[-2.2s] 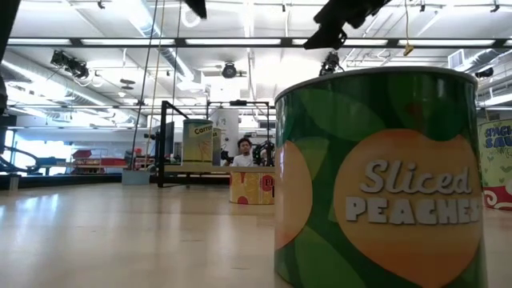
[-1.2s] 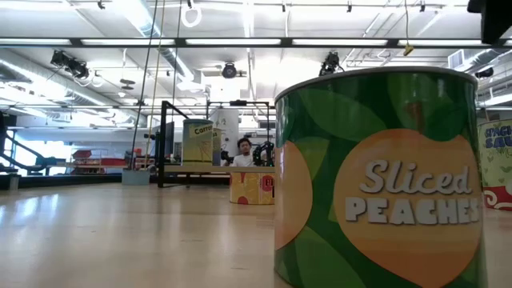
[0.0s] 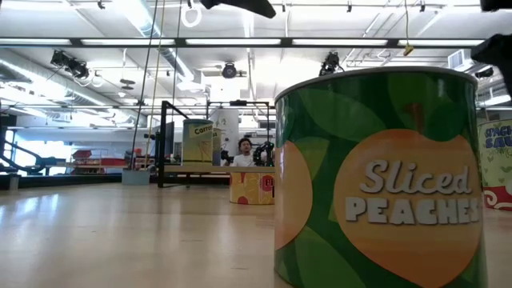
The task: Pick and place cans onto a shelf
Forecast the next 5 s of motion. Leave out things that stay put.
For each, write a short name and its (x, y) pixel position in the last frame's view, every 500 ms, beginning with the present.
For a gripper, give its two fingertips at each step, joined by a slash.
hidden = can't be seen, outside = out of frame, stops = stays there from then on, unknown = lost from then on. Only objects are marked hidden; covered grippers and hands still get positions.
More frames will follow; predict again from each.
light green sauce can: (502, 165) hidden hidden hidden (317, 82) hidden hidden hidden hidden hidden hidden
robot's left gripper: (272, 17)/outside (272, 23)/outside (268, 19)/outside (227, 23)/outside (191, 43)/(200, 31) (180, 45)/(185, 39) (182, 48)/(187, 45) (184, 46)/(189, 43) (189, 40)/(194, 36) stops
robot's right gripper: outside outside/(490, 140) outside/(496, 155) (412, 78)/(381, 91) (320, 101)/(306, 105) (327, 134)/(312, 137) (329, 135)/(314, 138) (327, 123)/(312, 126) (303, 120)/(297, 122) (307, 130)/(302, 129) (310, 115)/(306, 114)

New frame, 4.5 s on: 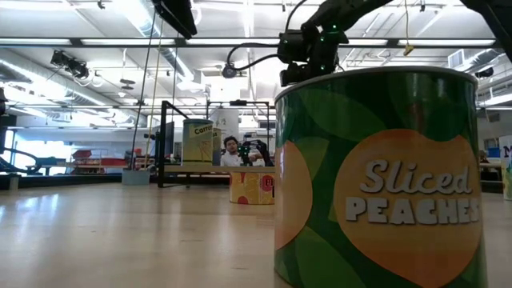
robot's left gripper: (190, 39)/(195, 35) (190, 40)/(195, 35) (187, 41)/(192, 35) (187, 42)/(191, 36) (188, 41)/(193, 35) (197, 36)/(207, 27) (194, 17)/outside (181, 2)/outside outside outside outside
robot's right gripper: (307, 130)/(302, 129) (310, 115)/(306, 114) (318, 130)/(314, 129) (320, 134)/(315, 134) (318, 115)/(315, 116) (350, 43)/(341, 61) outside/(458, 18) outside outside outside outside/(503, 135)

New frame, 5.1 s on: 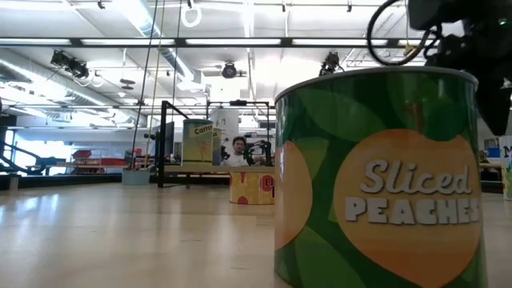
white printed can: (509, 168) (509, 168) (498, 149) (424, 108) (322, 62) hidden hidden hidden hidden hidden hidden
robot's left gripper: outside outside outside outside (177, 13)/(185, 2) (188, 19)/(202, 13) (189, 15)/(203, 12) (194, 21)/(202, 13) (191, 25)/(198, 17) stops
robot's right gripper: outside/(506, 137) outside outside (424, 80)/(424, 93) (307, 71)/(313, 78) (310, 116)/(308, 112) (315, 129)/(312, 126) (314, 129)/(308, 124) (323, 133)/(311, 130) (328, 139)/(316, 137) (327, 140)/(314, 137)

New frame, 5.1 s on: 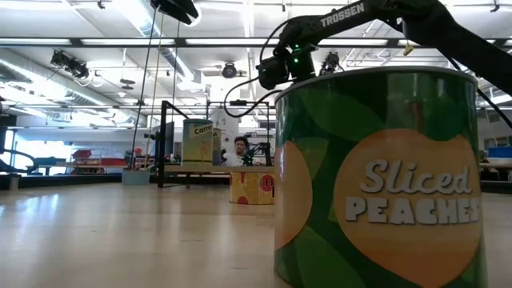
robot's left gripper: (191, 24)/(198, 17) (193, 21)/(201, 14) (194, 21)/(202, 13) (197, 16)/(207, 7) (197, 14)/(207, 7) (190, 8)/(201, 0) outside outside outside outside outside
robot's right gripper: (326, 139)/(313, 136) (320, 123)/(311, 119) (312, 115)/(315, 116) (314, 138)/(314, 138) (309, 138)/(309, 138) (307, 112)/(307, 112) (306, 104)/(306, 104) (279, 59)/(277, 63) (259, 103)/(246, 123) (250, 158)/(241, 163) (259, 174)/(248, 177)

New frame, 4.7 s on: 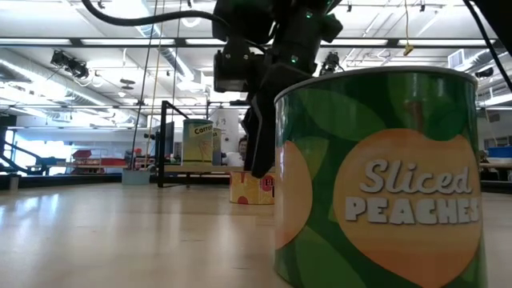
short yellow and red can: (256, 187) (256, 185) (263, 176) (280, 156) hidden hidden hidden hidden hidden hidden hidden
robot's left gripper: outside outside outside outside outside outside (140, 23)/(159, 22) (118, 93)/(144, 90) (108, 142)/(139, 136) (110, 172)/(140, 167) (93, 175)/(128, 175)
robot's right gripper: (255, 174)/(246, 176) (259, 181)/(248, 183) (235, 109)/(236, 122) (265, 118)/(267, 120) (285, 153)/(284, 154) (282, 153)/(283, 155) (263, 62)/(271, 69) outside/(298, 2) outside/(304, 2) (303, 2)/(307, 15) (305, 9)/(310, 20)

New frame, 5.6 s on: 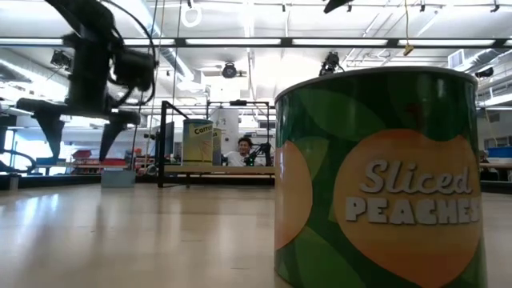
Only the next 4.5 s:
robot's left gripper: (57, 158)/(101, 161) (112, 153)/(126, 159) (112, 164)/(129, 170) (112, 173)/(132, 179) (116, 177)/(130, 178) (111, 168)/(115, 164) (115, 148)/(120, 145) (111, 166)/(125, 166) (103, 184)/(118, 184) (112, 185)/(120, 185)
robot's right gripper: outside/(323, 12) (319, 0)/(323, 13) outside/(320, 11) outside/(321, 12) outside/(322, 13) outside/(321, 11) outside/(321, 4) outside outside outside

